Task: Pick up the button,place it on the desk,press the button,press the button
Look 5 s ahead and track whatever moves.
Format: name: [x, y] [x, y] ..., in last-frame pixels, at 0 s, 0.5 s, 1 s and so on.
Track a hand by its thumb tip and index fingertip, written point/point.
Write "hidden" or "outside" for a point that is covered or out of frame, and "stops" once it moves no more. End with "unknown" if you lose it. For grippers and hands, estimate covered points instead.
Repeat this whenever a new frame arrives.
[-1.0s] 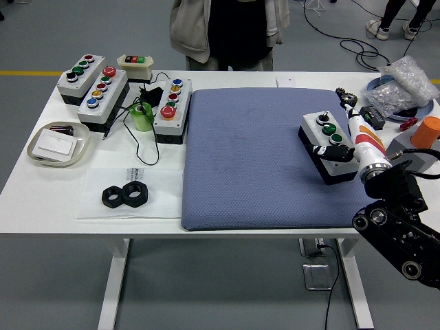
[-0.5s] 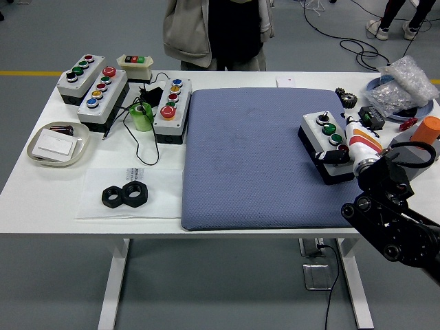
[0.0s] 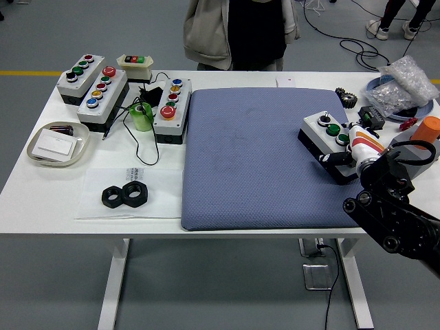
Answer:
grey four-button control box: [331, 147] [309, 148] [283, 152] [257, 175] [259, 184] [263, 181] stops
white and black robot hand: [319, 159]/[343, 125] [305, 161]/[313, 124] [282, 168]/[280, 126] [260, 192]/[248, 150] [262, 201]/[245, 159] [268, 197]/[246, 145] [275, 173]/[263, 112] [293, 146]/[296, 104] [295, 161]/[281, 154] [298, 175]/[287, 165] [299, 178]/[287, 168]

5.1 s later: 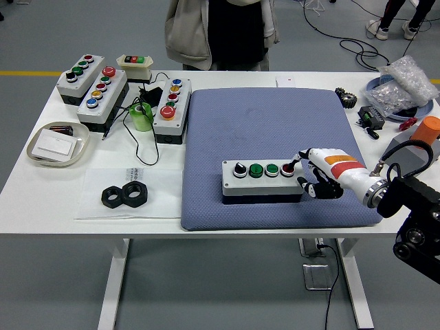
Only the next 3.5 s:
grey four-button control box: [263, 181] [263, 181] [263, 181] [263, 181] [263, 181] [263, 181] [281, 165] [309, 142]
white and black robot hand: [299, 179]/[287, 168] [282, 171]/[273, 161] [282, 178]/[271, 168] [287, 166]/[276, 156] [327, 116]/[321, 101] [407, 78]/[415, 54] outside [431, 123]/[436, 111]
human hand: outside outside outside outside outside [273, 53]/[258, 60] [290, 155]/[265, 175] [312, 115]/[288, 144]

